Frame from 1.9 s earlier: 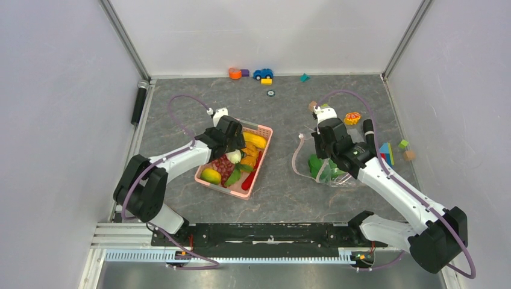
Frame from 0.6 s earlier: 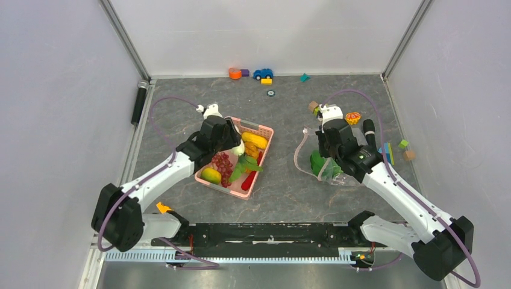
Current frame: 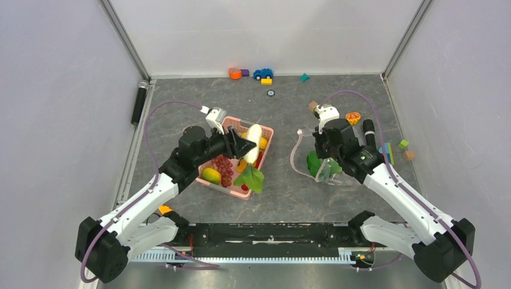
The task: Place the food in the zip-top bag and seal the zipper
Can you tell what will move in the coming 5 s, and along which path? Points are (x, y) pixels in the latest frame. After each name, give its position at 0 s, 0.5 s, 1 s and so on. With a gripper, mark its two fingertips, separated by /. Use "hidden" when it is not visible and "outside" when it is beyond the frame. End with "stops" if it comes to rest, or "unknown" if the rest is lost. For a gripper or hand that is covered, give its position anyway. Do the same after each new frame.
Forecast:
white radish with green leaves: (252, 153) (282, 174) (291, 169) (292, 161) (294, 158) (295, 161) (293, 165) (294, 163) (296, 161) (301, 151) (314, 130)
clear zip-top bag: (325, 159) (321, 157) (317, 156) (315, 156) (315, 157) (315, 159) (315, 160) (313, 159) (309, 157) (307, 150) (311, 135)
robot's left gripper: (247, 141)/(255, 144) (282, 165)/(285, 169) (292, 158)/(298, 159) (287, 149)/(296, 146) (292, 141)/(300, 137) (290, 146)/(304, 142) (268, 143)/(285, 145) (269, 158)/(283, 160) (282, 159)/(282, 159) (292, 142)/(292, 142) (299, 122)/(299, 122)
robot's right gripper: (317, 144)/(317, 144) (310, 142)/(310, 142) (305, 144)/(305, 144) (298, 148)/(298, 148) (292, 153)/(292, 153) (297, 149)/(297, 149) (301, 148)/(301, 148) (299, 149)/(299, 149) (298, 147)/(298, 147) (318, 132)/(318, 132) (325, 121)/(325, 121)

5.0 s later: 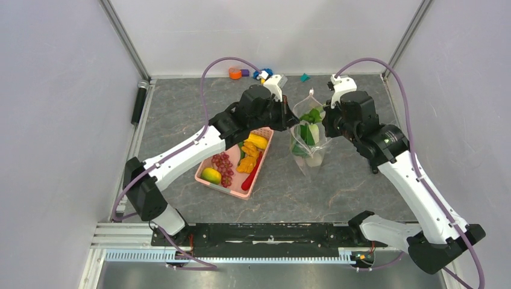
white radish with green leaves: (312, 130) (327, 127) (336, 132) hidden hidden hidden hidden hidden hidden hidden hidden
bunch of red grapes: (224, 168) (224, 168) (224, 168) (224, 168) (224, 168) (224, 168) (228, 168) (232, 165) (232, 161) (232, 157) (239, 153)
clear zip-top bag: (310, 135) (323, 135) (326, 147) (319, 159) stops
robot's left gripper: (299, 121)/(299, 121) (306, 121)/(306, 121) (274, 146)/(292, 150) (224, 154)/(245, 153) (213, 163)/(235, 161) (217, 166)/(237, 163) (226, 167)/(240, 165) (235, 165)/(237, 165) (232, 161)/(235, 161) (229, 156)/(232, 155) (238, 152)/(240, 152)
robot's right gripper: (325, 121)/(325, 121) (347, 109)/(347, 109) (316, 143)/(316, 143) (305, 145)/(305, 145) (306, 145)/(306, 145) (307, 145)/(307, 145) (310, 144)/(310, 144) stops

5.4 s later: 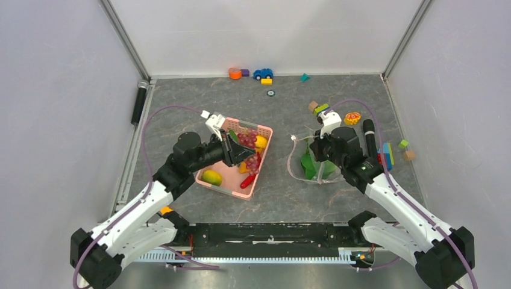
white radish with green leaves: hidden hidden (312, 144) (308, 141) (297, 136) (298, 132) (300, 129) hidden (318, 140) stops
bunch of red grapes: (251, 150) (278, 156) (286, 156) (285, 156) (284, 154) (286, 146) (292, 143) (302, 147) (316, 154) stops
clear zip-top bag: (320, 160) (315, 157) (310, 154) (306, 151) (298, 144) (298, 140) (302, 139) (311, 143) (318, 149) stops
robot's left gripper: (253, 150)/(255, 151) (287, 159)/(287, 160) (292, 157)/(292, 158) (289, 159)/(291, 159) (287, 147)/(289, 146) (284, 134)/(286, 133) (292, 130)/(294, 129) (286, 135)/(304, 134) (277, 141)/(295, 144) (287, 155)/(303, 158) (299, 153)/(299, 153)
robot's right gripper: (311, 145)/(311, 145) (300, 143)/(300, 143) (293, 137)/(293, 137) (290, 137)/(290, 137) (285, 143)/(285, 143) (290, 148)/(290, 148) (289, 147)/(289, 147) (305, 136)/(305, 136) (317, 134)/(317, 134) (314, 136)/(314, 136) (315, 144)/(320, 143)

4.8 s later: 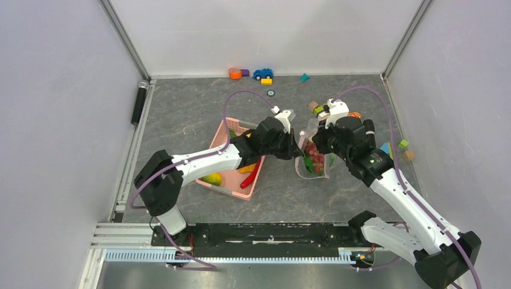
bunch of red grapes: (315, 156) (315, 153) (315, 151) (326, 145) (321, 147) hidden hidden hidden hidden hidden hidden
yellow-green mango: (212, 177) (212, 177) (212, 177) (212, 177) (212, 177) (212, 177) (212, 177) (214, 179) (219, 182) (223, 184) (225, 183)
robot's left gripper: (302, 153)/(302, 153) (296, 147)/(296, 147) (293, 148)/(293, 148) (313, 136)/(313, 136) (292, 148)/(299, 150) (247, 146)/(270, 150) (206, 168)/(229, 166) (203, 176)/(224, 172) (208, 178)/(228, 175) (216, 183)/(234, 181) (218, 181)/(233, 179)
robot's right gripper: (314, 137)/(315, 137) (325, 153)/(334, 150) (337, 152)/(337, 152) (348, 136)/(348, 136) (327, 148)/(327, 148) (316, 144)/(316, 144) (314, 147)/(314, 147) (316, 145)/(316, 145) (318, 145)/(318, 145) stops

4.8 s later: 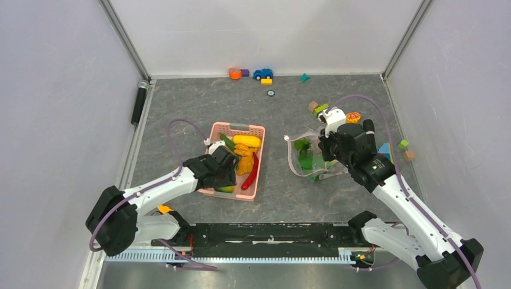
yellow-green mango: (224, 185) (226, 178) (240, 168) (259, 160) (282, 153) (293, 148) hidden hidden hidden hidden hidden
clear zip-top bag: (318, 155) (318, 155) (318, 155) (318, 155) (316, 154) (309, 153) (306, 153) (306, 152) (309, 152) stops
robot's left gripper: (218, 183)/(233, 181) (220, 174)/(235, 171) (233, 156)/(246, 157) (254, 149)/(264, 153) (282, 146)/(290, 153) (293, 138)/(303, 145) (285, 135)/(301, 142) (281, 134)/(299, 142) (247, 138)/(269, 140) (222, 145)/(241, 137) (219, 148)/(235, 140)
robot's right gripper: (320, 144)/(320, 144) (321, 143)/(321, 143) (321, 143)/(321, 143) (320, 144)/(320, 144) (313, 140)/(313, 140) (301, 138)/(301, 138) (300, 137)/(300, 137) (304, 134)/(304, 134) (313, 134)/(313, 134) stops

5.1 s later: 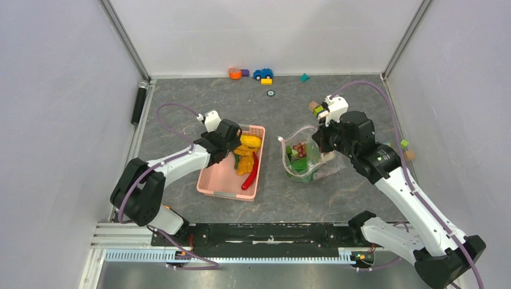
bunch of red grapes: (300, 150) (302, 150) (303, 150) (303, 150) (303, 150) (303, 150) (304, 148) (305, 147) hidden hidden (305, 135)
green cucumber: (231, 148) (232, 149) (233, 149) (234, 142) (243, 137) (274, 156) (292, 167) (293, 158) (292, 150) stops
clear zip-top bag: (311, 154) (314, 155) (315, 155) (315, 155) (315, 155) (314, 155) (313, 153) (310, 153) (307, 150) stops
robot's left gripper: (220, 146)/(234, 139) (224, 145)/(234, 140) (228, 145)/(233, 142) (228, 134)/(233, 132) (242, 131)/(247, 131) (274, 152)/(275, 155) (296, 163)/(299, 164) (303, 150)/(307, 149) (291, 136)/(296, 134) (287, 134)/(292, 131) (291, 132)/(295, 128)
robot's right gripper: (314, 135)/(314, 135) (316, 136)/(316, 136) (317, 137)/(317, 137) (317, 137)/(317, 137) (316, 137)/(316, 137) (314, 138)/(314, 138) (314, 135)/(314, 135) (307, 142)/(307, 142) (301, 150)/(301, 150) (295, 155)/(295, 155) (293, 158)/(293, 158)

